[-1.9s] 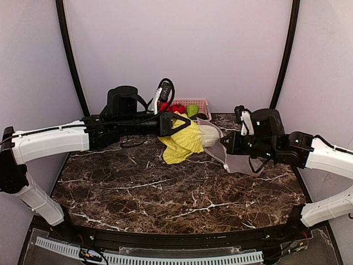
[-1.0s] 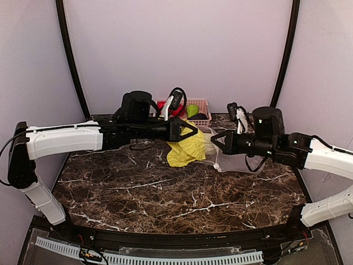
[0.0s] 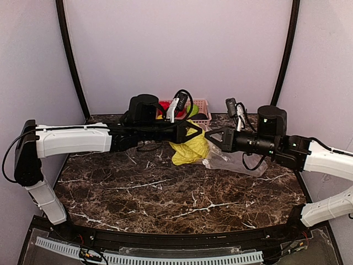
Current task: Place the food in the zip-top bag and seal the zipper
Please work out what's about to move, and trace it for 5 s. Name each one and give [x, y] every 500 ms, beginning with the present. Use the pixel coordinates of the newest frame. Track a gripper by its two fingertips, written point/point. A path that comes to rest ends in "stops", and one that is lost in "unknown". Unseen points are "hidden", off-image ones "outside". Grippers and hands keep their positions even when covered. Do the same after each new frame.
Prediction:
yellow napa cabbage: [196, 144] [199, 141] [204, 152] [208, 160] [208, 162] [207, 163] [211, 162] [218, 161] [226, 159] [238, 160] [202, 169]
clear zip-top bag: [232, 153] [233, 156] [219, 158] [211, 158] [211, 159] [210, 160] [212, 156] [217, 150] [224, 145] [233, 146] [196, 150]
robot's left gripper: [200, 131]/[201, 131] [207, 128]/[208, 128] [211, 140]/[212, 140] [198, 135]/[207, 136] [171, 142]/[182, 141] [171, 156]/[180, 154] [189, 150]/[189, 150] [201, 132]/[202, 132] [202, 136]/[203, 136] [212, 139]/[213, 139] [171, 129]/[172, 129]
robot's right gripper: [205, 135]/[206, 135] [204, 134]/[204, 134] [204, 135]/[204, 135] [209, 135]/[209, 135] [209, 139]/[209, 139] [208, 140]/[208, 140] [211, 131]/[211, 131] [232, 115]/[232, 115] [238, 122]/[238, 122] [250, 118]/[250, 118] [215, 130]/[215, 130]

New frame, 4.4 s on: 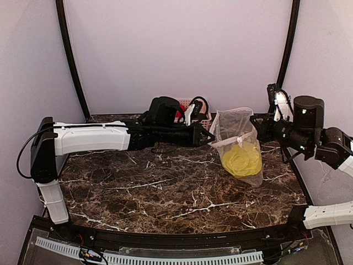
yellow napa cabbage: [242, 159] [212, 167] [134, 177] [139, 185] [140, 176] [141, 174] [141, 174] [141, 174] [141, 174] [141, 175] [143, 181]
clear zip-top bag: [238, 145] [205, 149] [141, 160] [145, 168] [143, 162] [143, 162] [143, 162] [143, 162] [143, 162] [143, 162] [147, 166]
pink plastic basket: [182, 116] [182, 116] [182, 116] [182, 116] [182, 116] [182, 116] [182, 116] [182, 116] [181, 116] [190, 124] [201, 140]
green pear: hidden [192, 111] [192, 111] [192, 111] [192, 111] [192, 111] [192, 111] [192, 111] [190, 110] [198, 116] [210, 131]
purple eggplant: [197, 118] [197, 118] hidden [197, 118] [197, 118] [197, 118] [197, 118] [197, 119] [197, 119] [202, 123] [211, 141]
red tomato: [178, 110] [178, 110] [178, 110] [178, 110] [178, 110] [178, 110] [178, 110] [177, 111] [176, 111] [184, 118] [194, 133]
red bell pepper: hidden [163, 109] [163, 109] [163, 109] [163, 109] [163, 109] [163, 109] [163, 110] [162, 111] [169, 120] [178, 134]
yellow lemon: hidden [162, 119] [162, 119] [162, 119] [162, 119] [162, 119] [162, 119] [162, 120] [162, 121] [167, 132] [177, 147]
robot's left gripper: [213, 138]/[213, 138] [180, 135]/[180, 135] [132, 120]/[133, 121] [134, 137]/[135, 137] [134, 126]/[134, 126] [137, 129]/[137, 129] [137, 129]/[137, 129] [137, 129]/[137, 129] [137, 129]/[137, 129] [137, 129]/[138, 129] [144, 136]/[144, 136]
robot's right gripper: [251, 117]/[251, 117] [221, 130]/[221, 130] [177, 141]/[177, 141] [197, 126]/[212, 126] [209, 120]/[221, 121] [210, 115]/[217, 117] [209, 118]/[213, 119] [208, 117]/[211, 118] [209, 118]/[210, 118] [220, 122]/[220, 122] [234, 141]/[235, 141]

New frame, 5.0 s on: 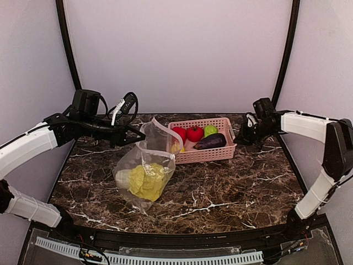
pink plastic basket: [202, 141] [208, 145] [212, 149] stops
green pear: [211, 132] [216, 137] [220, 140] [220, 140] [220, 140] [220, 140] [219, 139] [220, 139] [222, 133] [200, 115] [180, 128]
purple eggplant: [211, 142] [216, 147] [219, 151] [219, 151] [219, 151] [219, 151] [219, 151] [220, 151] [226, 153] [225, 152] [224, 151]
red tomato: [195, 134] [201, 138] [205, 140] stops
red bell pepper: [179, 135] [184, 138] [188, 140] stops
yellow lemon: [178, 149] [183, 152] [187, 155] stops
robot's left gripper: [145, 137]/[145, 137] [150, 144]/[150, 145] stops
robot's right gripper: [235, 141]/[236, 142] [245, 152]/[247, 153] [245, 136]/[255, 139] [228, 134]/[239, 136] [217, 136]/[230, 137] [214, 138]/[228, 140] [214, 136]/[227, 138] [215, 136]/[226, 138] [223, 125]/[235, 127] [202, 108]/[212, 107] [176, 126]/[185, 120]

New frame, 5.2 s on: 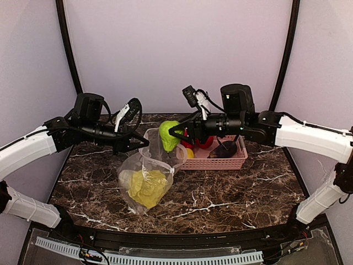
green pear: [170, 135] [166, 151] [165, 149] [159, 159] [158, 172] [159, 176] stops
robot's right gripper: [170, 132]/[178, 125] [164, 151]/[172, 142] [162, 148]/[172, 140] [151, 157]/[160, 149] [149, 159]/[161, 150] [157, 157]/[169, 147] [184, 132]/[201, 124] [221, 130]/[239, 131] [219, 145]/[237, 147] [212, 141]/[231, 142] [218, 147]/[235, 145]

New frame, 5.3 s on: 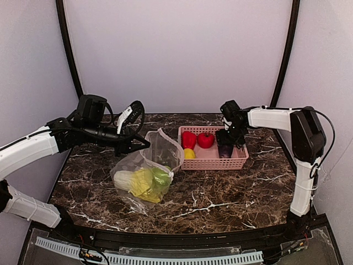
purple eggplant: [225, 147] [226, 147] [229, 144] [216, 122] [184, 139] [169, 147] [163, 153] [162, 155] [160, 159] [158, 161] [154, 161]
robot's right gripper: [219, 144]/[235, 143] [220, 143]/[233, 142] [223, 138]/[236, 137] [214, 111]/[224, 109] [177, 136]/[183, 127] [162, 145]/[168, 135] [149, 150]/[157, 140] [146, 158]/[158, 144] [157, 153]/[171, 139] [171, 165]/[181, 159] [169, 161]/[174, 158]

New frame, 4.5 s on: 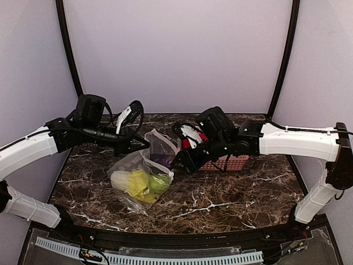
yellow napa cabbage: [135, 185] [135, 185] [128, 188] stops
green pear: [159, 183] [159, 183] [153, 188] stops
purple eggplant: [158, 161] [153, 161] [140, 170] [143, 169] stops
red tomato: [206, 140] hidden hidden hidden [206, 140] [206, 140] [206, 140] [207, 140] [207, 141] [206, 140] [211, 133]
robot's right gripper: [172, 166]/[181, 160] [167, 160]/[171, 157] [152, 159]/[156, 157] [151, 160]/[162, 153] [173, 137]/[191, 128] [202, 131]/[221, 127] [199, 138]/[217, 135] [201, 140]/[218, 137] [201, 142]/[216, 139] [200, 139]/[214, 137] [203, 138]/[216, 136]

